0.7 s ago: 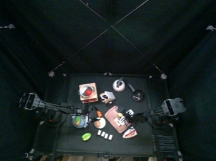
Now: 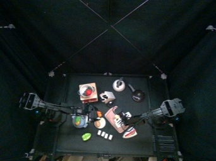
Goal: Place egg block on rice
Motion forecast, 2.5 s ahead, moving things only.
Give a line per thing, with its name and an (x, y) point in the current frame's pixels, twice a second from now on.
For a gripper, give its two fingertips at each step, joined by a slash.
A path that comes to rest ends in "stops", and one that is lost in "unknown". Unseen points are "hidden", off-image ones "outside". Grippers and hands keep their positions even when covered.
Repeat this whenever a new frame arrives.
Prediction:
robot's right gripper: (117, 120)/(120, 117) (116, 124)/(119, 120) stops

